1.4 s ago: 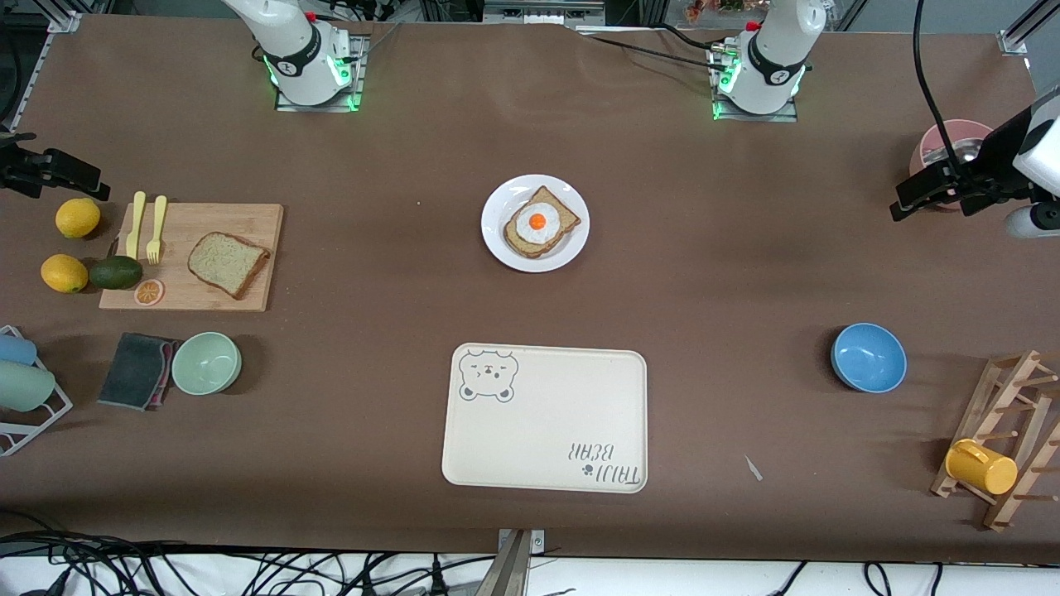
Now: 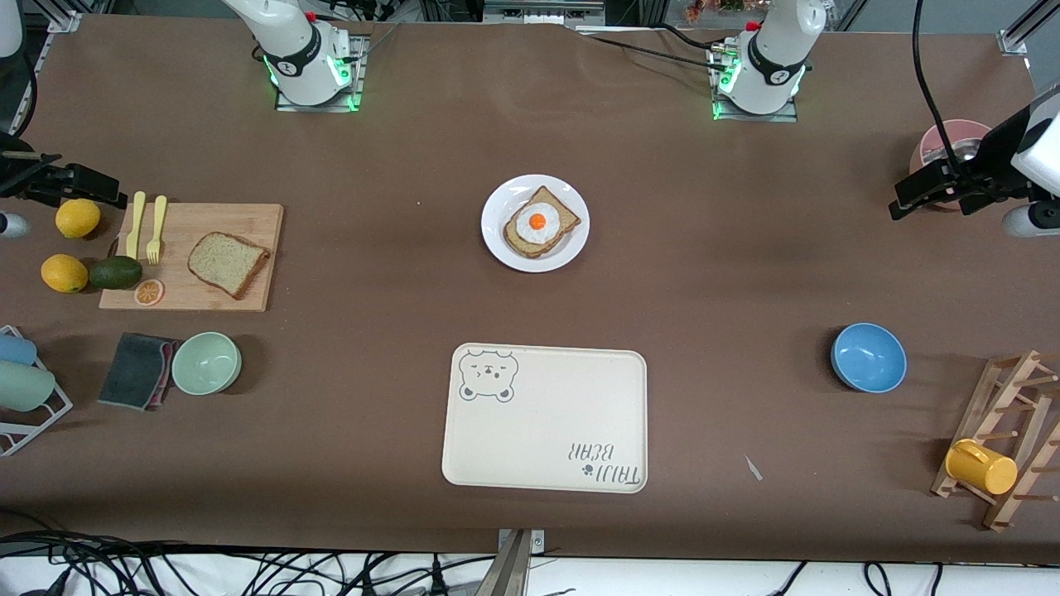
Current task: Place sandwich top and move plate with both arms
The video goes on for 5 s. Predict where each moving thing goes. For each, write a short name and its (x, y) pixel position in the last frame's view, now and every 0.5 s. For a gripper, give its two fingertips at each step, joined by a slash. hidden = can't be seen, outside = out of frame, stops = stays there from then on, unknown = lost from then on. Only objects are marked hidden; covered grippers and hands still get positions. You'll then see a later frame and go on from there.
plain bread slice: (229, 263) (229, 263) (229, 263) (229, 263) (229, 263) (229, 263) (229, 263) (242, 262) (306, 251) (416, 227) (509, 209)
robot's left gripper: (893, 212)/(958, 208) (893, 212)/(958, 208) (894, 212)/(959, 208) (891, 211)/(956, 208) (891, 211)/(956, 207) (869, 208)/(935, 207) (866, 208)/(932, 207) (841, 205)/(906, 208) (841, 207)/(906, 210) (857, 211)/(922, 211) (862, 212)/(927, 211)
robot's right gripper: (63, 201)/(123, 202) (104, 207)/(159, 217) (167, 247)/(216, 268) (224, 261)/(253, 278) (229, 267)/(250, 281) (234, 274)/(247, 282) (240, 278)/(243, 280) (236, 274)/(238, 276) (315, 263)/(317, 265) (438, 233)/(440, 235) (522, 230)/(523, 232)

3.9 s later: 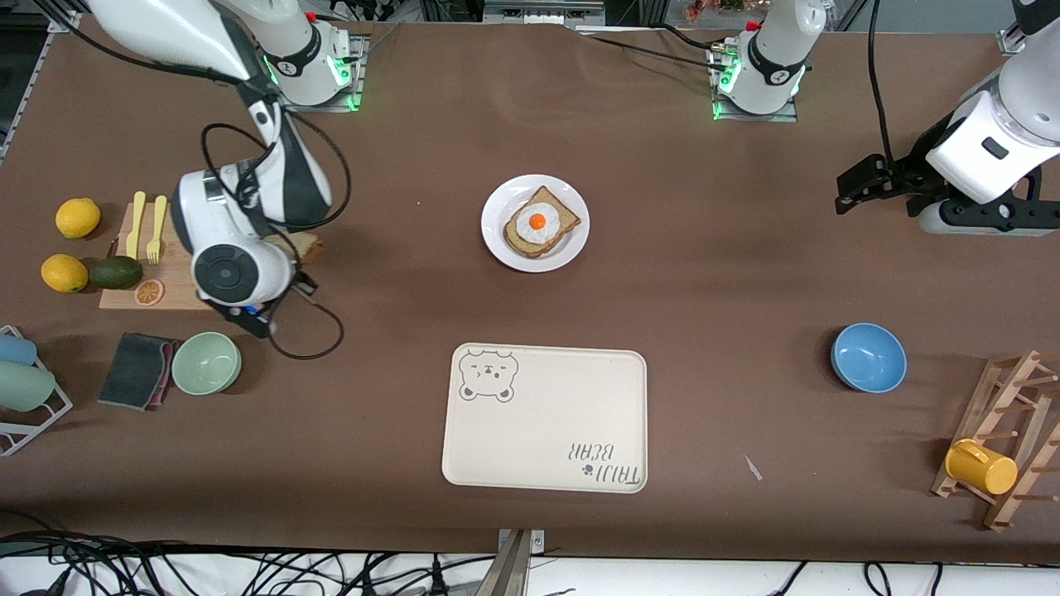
plain bread slice: (282, 257) (391, 233) (498, 210) (524, 207) stops
robot's left gripper: (839, 207)/(905, 210) (851, 210)/(917, 211) (862, 212)/(927, 211) (862, 212)/(927, 211) (862, 212)/(927, 211) (862, 212)/(927, 211) (866, 223)/(929, 220) (859, 247)/(919, 244) (831, 267)/(886, 263) (787, 277)/(832, 272) (747, 273)/(781, 270)
robot's right gripper: (289, 267)/(291, 268) (411, 241)/(413, 243) (511, 230)/(512, 232) (527, 227)/(533, 237) (503, 244)/(526, 281) (405, 287)/(443, 318) (272, 296)/(323, 316) (128, 279)/(185, 284) (100, 253)/(162, 255) (65, 210)/(127, 216) (80, 202)/(142, 207)

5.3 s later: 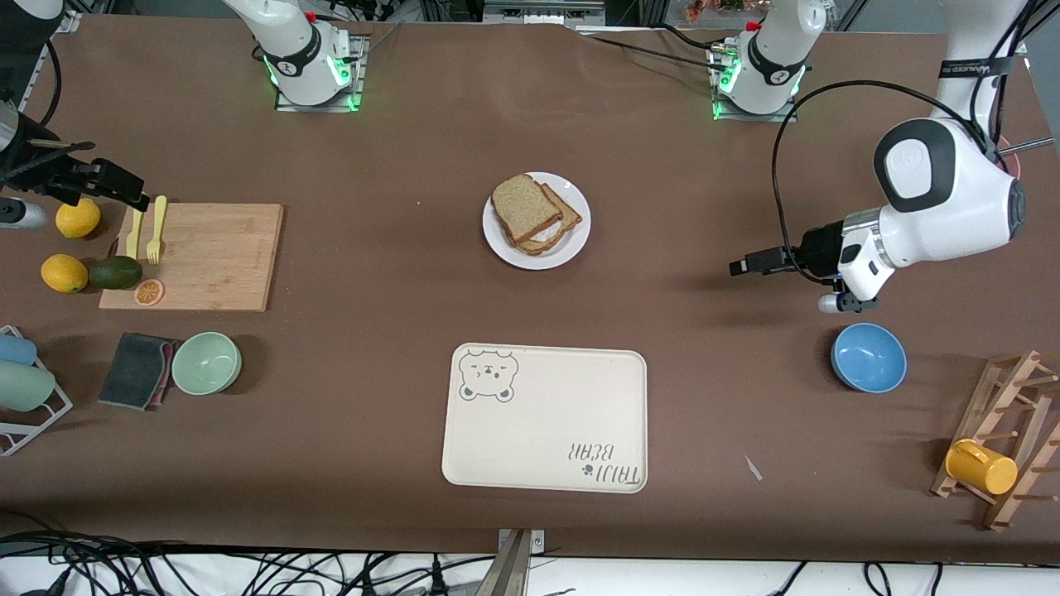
robot's left gripper: (730, 270)/(759, 269) (697, 257)/(716, 262) (649, 235)/(664, 243) (612, 219)/(628, 229) (593, 217)/(608, 226) (575, 225)/(591, 232) (568, 234)/(584, 240) stops

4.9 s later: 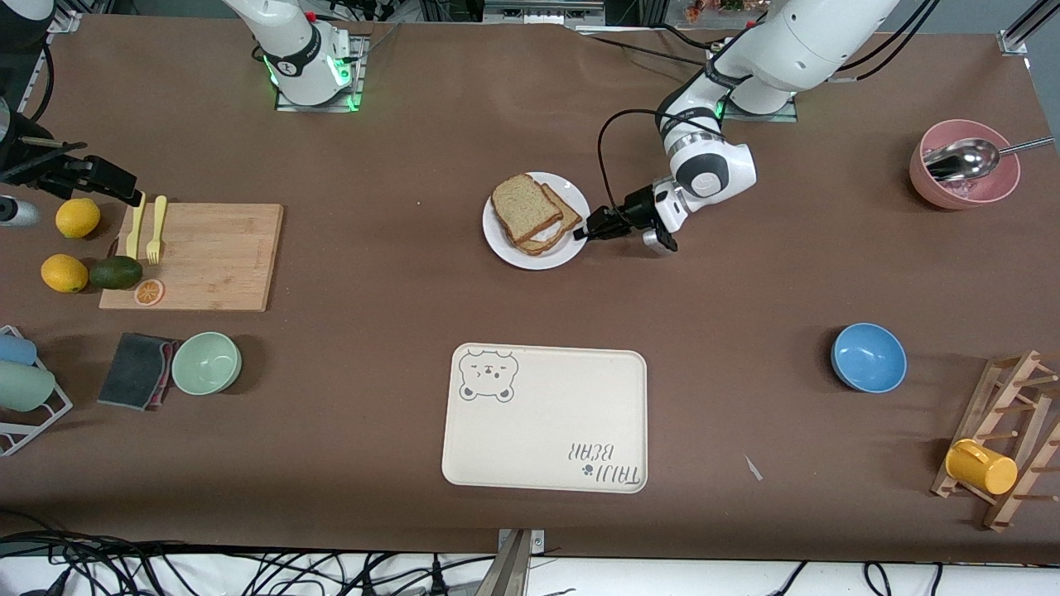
plain bread slice: (525, 207) (525, 207) (521, 217) (519, 221) (522, 229) (520, 249) (518, 268) (522, 302) (530, 345) (531, 380) (536, 401)
white plate: (535, 222) (535, 222) (534, 222) (534, 225) (535, 232) (534, 253) (532, 273) (537, 305) (545, 346) (546, 379) (552, 399)
bread slice with fried egg: (542, 222) (542, 222) (540, 222) (540, 223) (541, 231) (541, 250) (540, 270) (546, 302) (553, 343) (552, 376) (557, 396)
robot's left gripper: (574, 237)/(580, 240) (575, 238)/(578, 239) (575, 238)/(577, 238) (575, 238)/(576, 239) (578, 245)/(579, 246) (579, 254)/(580, 255) (579, 279)/(580, 280) (586, 315)/(587, 316) (598, 353)/(599, 353) (597, 381)/(598, 381) (599, 398)/(600, 398)

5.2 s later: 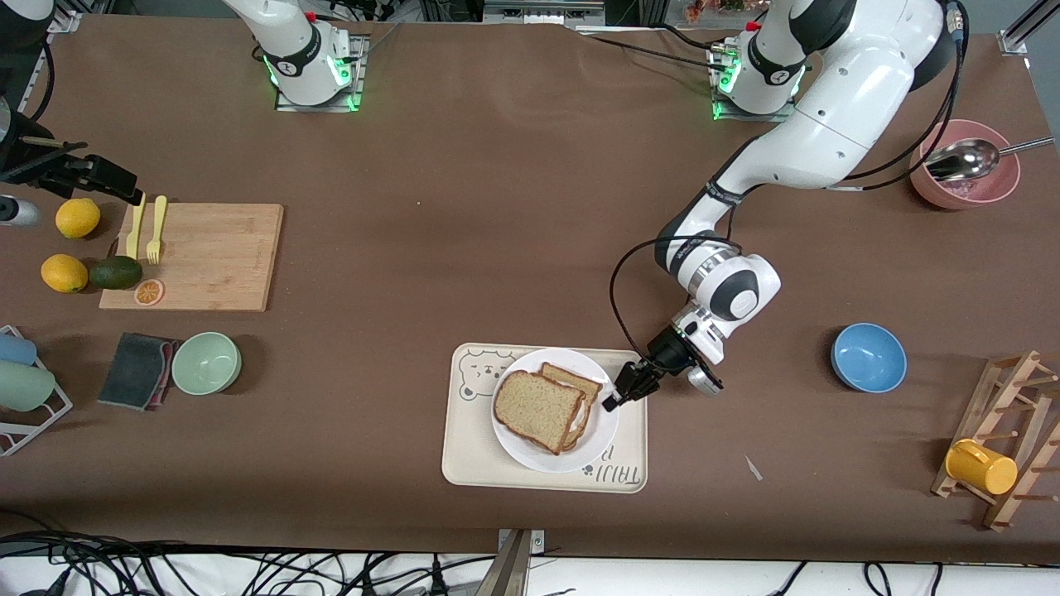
robot's left gripper: (606, 409)/(607, 409) (611, 416)/(613, 417) (607, 413)/(610, 413) (616, 417)/(625, 419) (622, 422)/(633, 425) (630, 430)/(642, 430) (631, 427)/(644, 426) (630, 404)/(644, 400) (638, 387)/(653, 382) (653, 370)/(673, 367) (677, 363)/(702, 361)

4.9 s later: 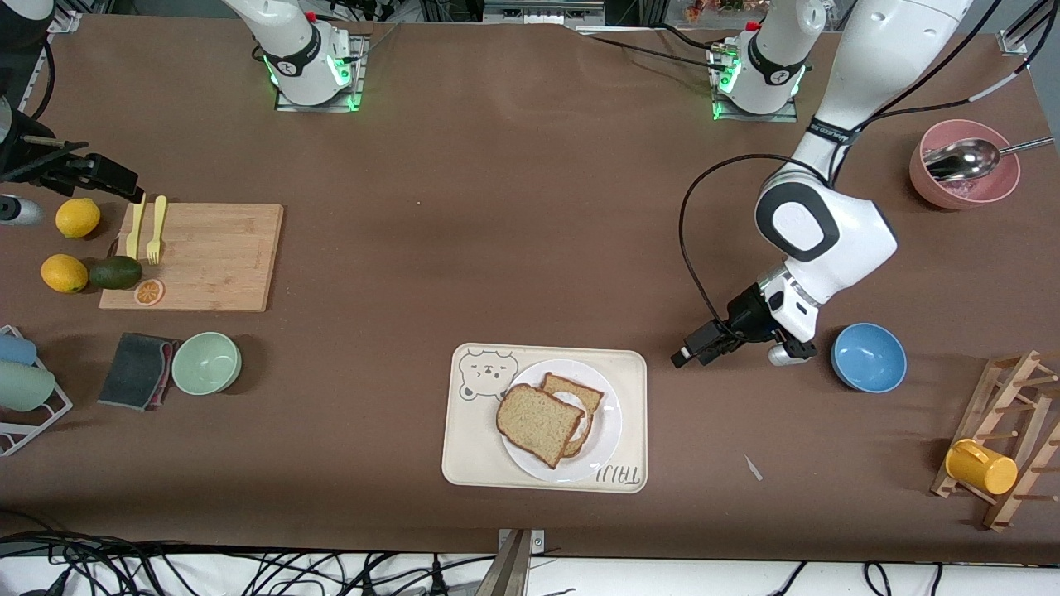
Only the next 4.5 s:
robot's left gripper: (674, 364)/(698, 362) (704, 352)/(734, 352) (751, 322)/(790, 323) (800, 305)/(847, 305) (879, 286)/(935, 282) (919, 261)/(979, 256) stops

